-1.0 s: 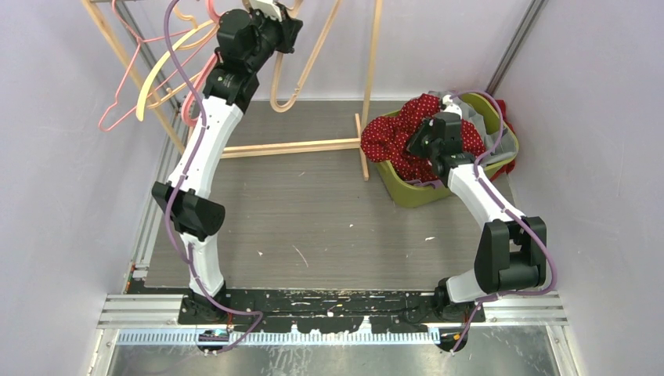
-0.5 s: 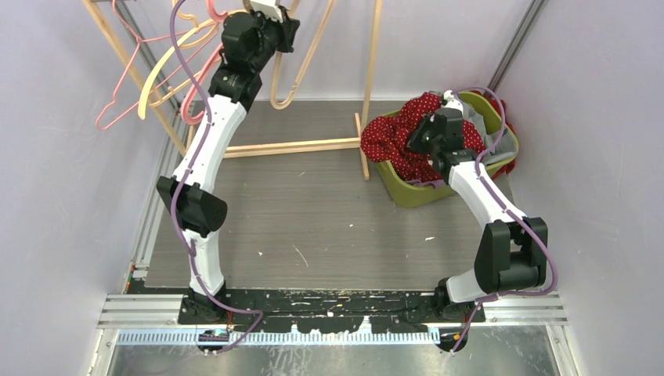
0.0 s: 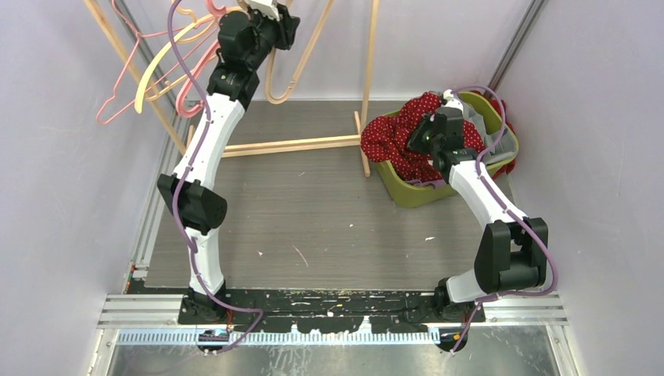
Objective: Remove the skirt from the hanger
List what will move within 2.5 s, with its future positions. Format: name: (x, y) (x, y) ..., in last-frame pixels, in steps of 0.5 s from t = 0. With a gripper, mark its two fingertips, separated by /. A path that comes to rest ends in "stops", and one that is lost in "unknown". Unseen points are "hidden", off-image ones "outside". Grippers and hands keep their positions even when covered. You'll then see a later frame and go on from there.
light wooden hanger: (297, 37) (297, 44) (281, 48) (256, 56) (256, 49) (260, 43)
pink plastic hanger: (205, 58) (212, 60) (228, 59) (235, 59) (232, 57) (232, 54)
cream yellow hanger: (176, 52) (181, 55) (186, 56) (189, 59) (197, 61) (205, 62)
robot's left gripper: (288, 15)/(297, 18) (287, 23)/(306, 33) (279, 31)/(304, 46) (248, 29)/(283, 53) (240, 52)/(276, 77) (236, 72)/(270, 96)
robot's right gripper: (409, 137)/(409, 137) (407, 138)/(407, 138) (409, 137)/(409, 137) (418, 139)/(423, 141) (424, 122)/(456, 130) (401, 113)/(435, 114)

